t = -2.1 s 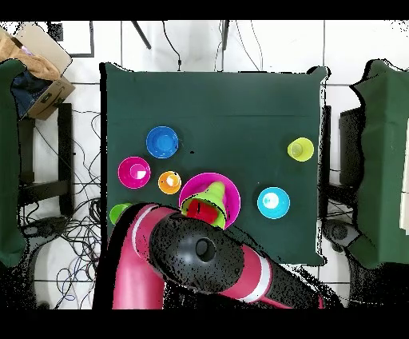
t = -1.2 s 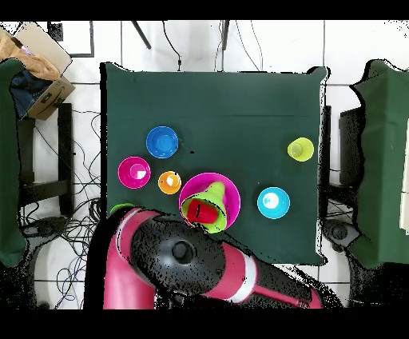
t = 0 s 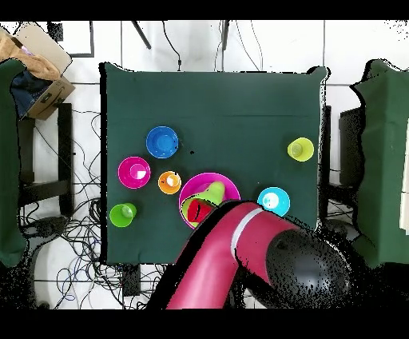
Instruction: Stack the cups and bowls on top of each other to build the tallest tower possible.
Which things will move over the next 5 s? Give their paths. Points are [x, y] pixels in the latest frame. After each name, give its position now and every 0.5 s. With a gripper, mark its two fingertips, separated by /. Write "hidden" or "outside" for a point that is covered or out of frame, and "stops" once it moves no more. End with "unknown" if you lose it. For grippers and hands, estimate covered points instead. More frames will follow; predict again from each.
robot gripper: outside outside outside outside outside outside outside [264, 275]/[275, 264] [242, 259]/[255, 250] [244, 237]/[257, 229] [254, 223]/[268, 216]

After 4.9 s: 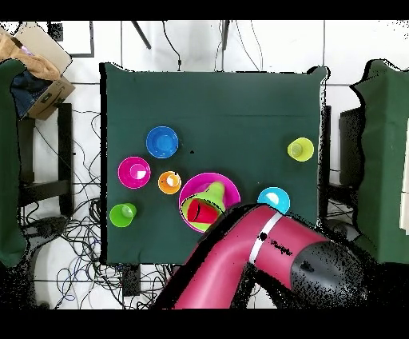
robot gripper: [253, 224]/[267, 217] [256, 219]/[271, 213] [254, 219]/[269, 213] [247, 223]/[261, 217] [244, 234]/[257, 225] [247, 237]/[260, 228] [251, 235]/[265, 226] [254, 225]/[268, 217] [253, 211]/[267, 204] [253, 203]/[267, 195] [255, 200]/[268, 192]

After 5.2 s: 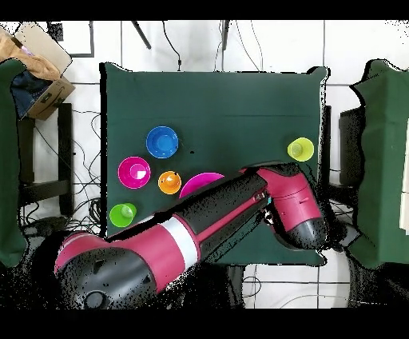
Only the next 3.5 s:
robot gripper: [255, 199]/[268, 191] [257, 198]/[271, 191] [262, 197]/[276, 191] [266, 197]/[281, 191] [268, 196]/[283, 191] [267, 196]/[282, 192] [263, 198]/[279, 194] [260, 195]/[275, 190]

